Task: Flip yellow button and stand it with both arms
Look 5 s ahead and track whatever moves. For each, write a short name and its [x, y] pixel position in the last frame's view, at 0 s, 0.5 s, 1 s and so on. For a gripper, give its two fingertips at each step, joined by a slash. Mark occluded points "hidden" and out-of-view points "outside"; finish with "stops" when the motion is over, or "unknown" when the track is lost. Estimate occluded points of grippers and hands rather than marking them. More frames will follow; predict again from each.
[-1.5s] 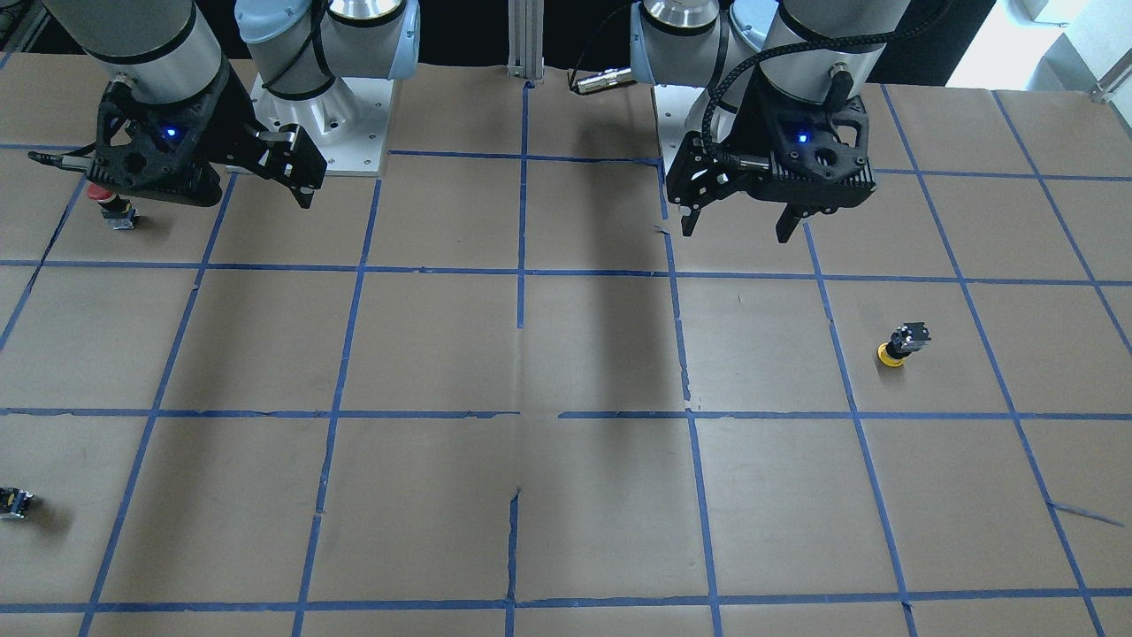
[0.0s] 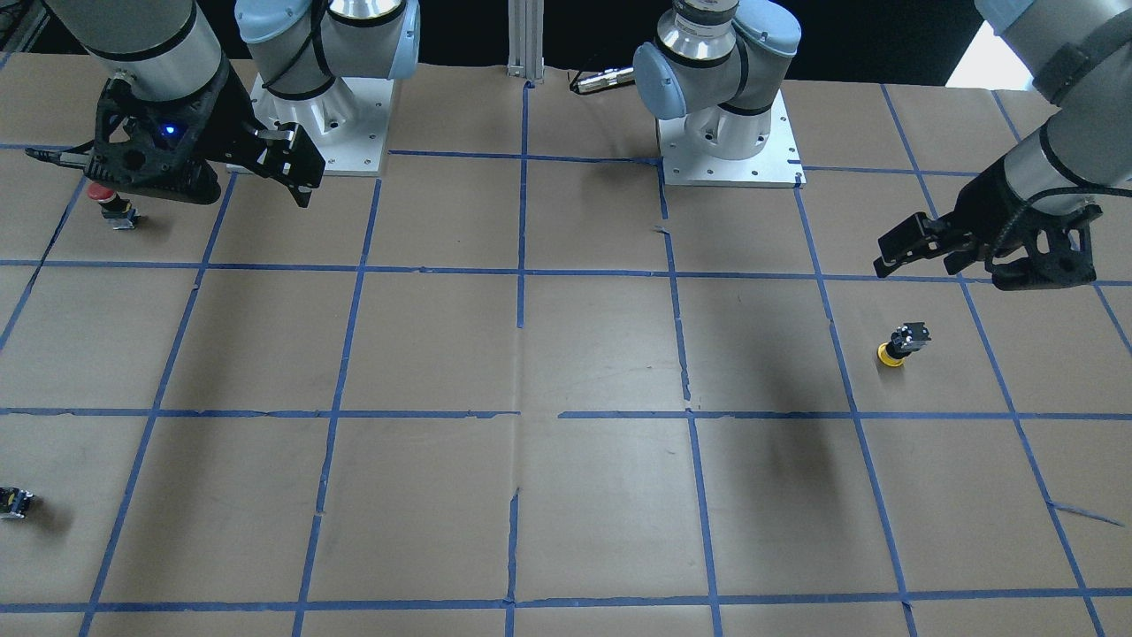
yellow push button: [904, 343] [904, 343] [904, 343] [904, 343] [904, 343] [904, 343] [905, 345] [895, 351] [850, 365] [749, 342] [699, 318]
robot's left gripper: [939, 268]/[875, 271] [974, 287]/[911, 295] [964, 305]/[905, 308] [948, 324]/[893, 323] [940, 335]/[889, 333] [929, 337]/[894, 335] [926, 337]/[898, 335] [934, 342]/[909, 338] [892, 358]/[870, 348] [769, 345]/[756, 326] [727, 323]/[724, 304]
robot's right gripper: [303, 201]/[217, 188] [304, 201]/[218, 188] [305, 200]/[219, 187] [304, 201]/[219, 188] [305, 205]/[219, 192] [305, 210]/[220, 197] [303, 215]/[224, 191] [329, 223]/[265, 186] [377, 223]/[331, 180] [397, 215]/[355, 171] [407, 218]/[377, 169]

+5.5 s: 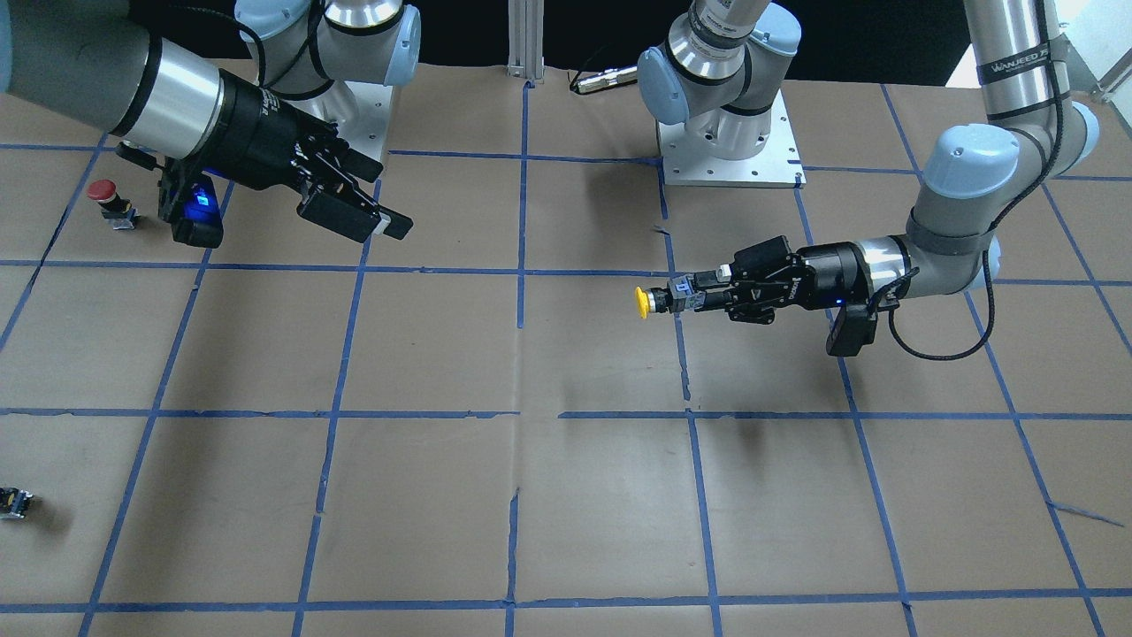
yellow push button: [670, 297] [612, 294] [553, 290] [492, 274] [467, 264] [462, 257] [459, 253] [457, 251] [443, 253] [413, 262] [382, 270]
robot's left gripper: [692, 301]/[694, 283] [626, 298]/[629, 278] [578, 294]/[580, 274] [512, 277]/[512, 254] [493, 267]/[493, 243] [488, 260]/[487, 236] [487, 257]/[486, 232] [487, 255]/[486, 230] [487, 254]/[486, 230] [496, 234]/[496, 177] [570, 157]/[557, 85]
robot's right gripper: [406, 228]/[380, 176] [417, 238]/[395, 184] [438, 242]/[418, 187] [449, 269]/[432, 213] [446, 282]/[429, 226] [444, 292]/[428, 235] [445, 290]/[431, 236] [448, 281]/[440, 249] [447, 279]/[441, 253] [437, 282]/[431, 257] [369, 299]/[362, 276]

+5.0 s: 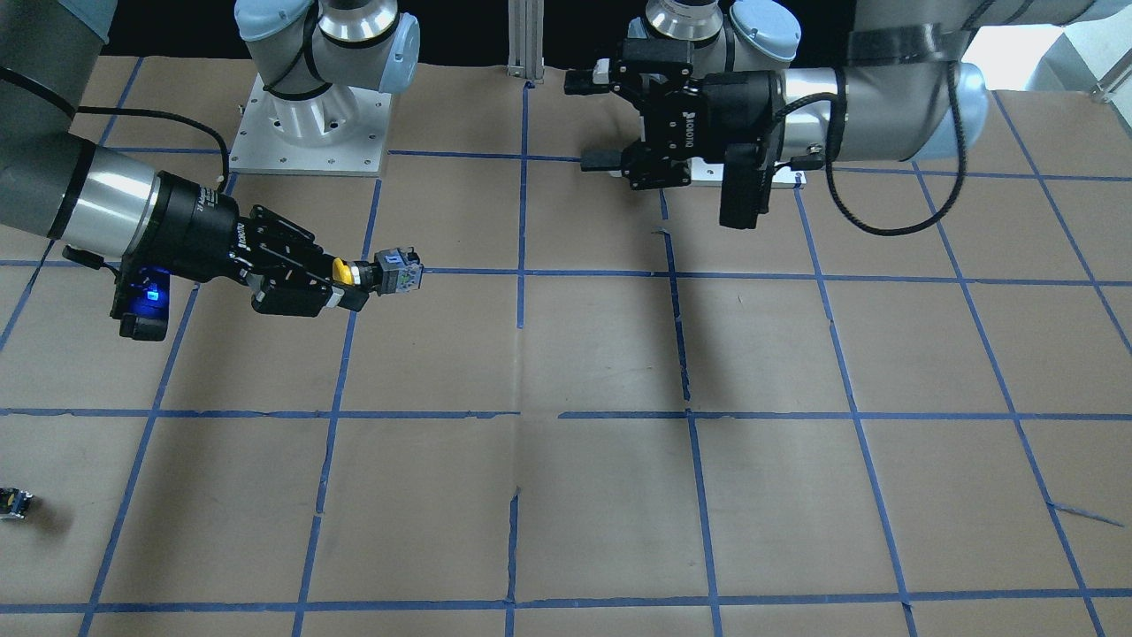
yellow push button: [380, 271] [270, 293] [161, 315] [103, 328] [64, 337] [49, 344] [44, 348] [51, 346] [59, 344] stops
robot's left gripper: [580, 156]/[566, 85] [725, 159]/[674, 119] [796, 205]/[721, 193] [772, 230]/[690, 225] [743, 226]/[661, 223] [733, 225]/[653, 221] stops
robot's right gripper: [364, 299]/[357, 277] [269, 298]/[246, 291] [168, 324]/[138, 319] [88, 354]/[57, 344] [53, 358]/[31, 339] [25, 359]/[11, 334] [7, 368]/outside [16, 361]/[15, 335] [33, 355]/[35, 329] [34, 355]/[36, 324] [21, 362]/[21, 312]

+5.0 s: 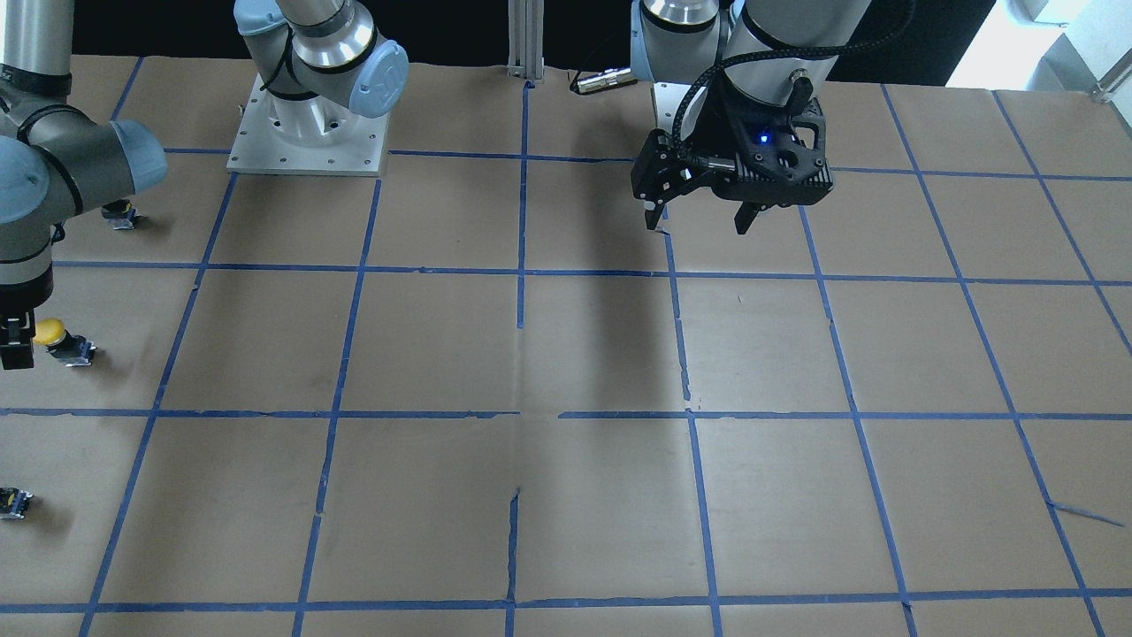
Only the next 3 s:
robot's left gripper: [734, 229]/[653, 224] [738, 230]/[657, 226] [739, 231]/[658, 227] [741, 231]/[659, 227] [760, 233]/[679, 231] [777, 229]/[695, 228] [778, 224]/[696, 224]
robot's right gripper: [19, 362]/[18, 311] outside [32, 356]/outside [196, 279]/[118, 247] [290, 203]/[205, 191] [312, 178]/[227, 171] [314, 178]/[229, 171]

